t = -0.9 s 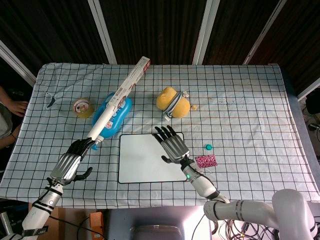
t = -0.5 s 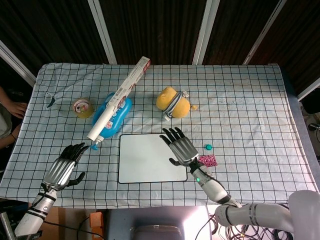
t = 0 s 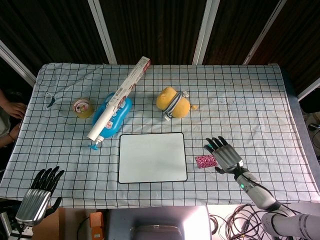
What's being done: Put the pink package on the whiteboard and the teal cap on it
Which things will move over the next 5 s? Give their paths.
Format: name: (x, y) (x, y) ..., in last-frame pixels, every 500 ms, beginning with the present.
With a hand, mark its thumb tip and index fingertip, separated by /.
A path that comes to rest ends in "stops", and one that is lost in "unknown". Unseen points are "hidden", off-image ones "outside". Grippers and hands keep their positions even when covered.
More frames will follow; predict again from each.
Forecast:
pink patterned package: (206, 161) (206, 161) (208, 162) (207, 162) (190, 161) (165, 162) (158, 162) stops
teal cap: (209, 147) (209, 147) (209, 147) (209, 147) (209, 147) (209, 147) (209, 147) (209, 147) (209, 148) (208, 149) (184, 152)
left robot hand: (61, 198)/(64, 171) (57, 200)/(60, 173) (56, 200)/(59, 173) (56, 200)/(58, 173) (55, 200)/(57, 173) (53, 200)/(56, 173) stops
right robot hand: (215, 167)/(204, 146) (214, 170)/(204, 151) (214, 170)/(206, 152) (212, 168)/(205, 152) (196, 167)/(189, 151) (174, 167)/(166, 150) (184, 161)/(177, 143) (208, 153)/(205, 139) (210, 153)/(207, 142) (208, 153)/(207, 143) (185, 157)/(183, 147)

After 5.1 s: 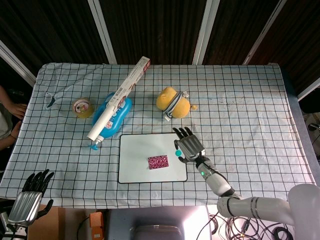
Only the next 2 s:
teal cap: (178, 153) (162, 162) stops
left robot hand: (52, 200)/(54, 173) (48, 202)/(49, 175) (46, 202)/(47, 174) (39, 199)/(37, 172) (39, 198)/(38, 171)
right robot hand: (179, 157)/(177, 148) (163, 166)/(158, 155) (163, 167)/(153, 145) (215, 171)/(208, 146) (253, 179)/(253, 151)

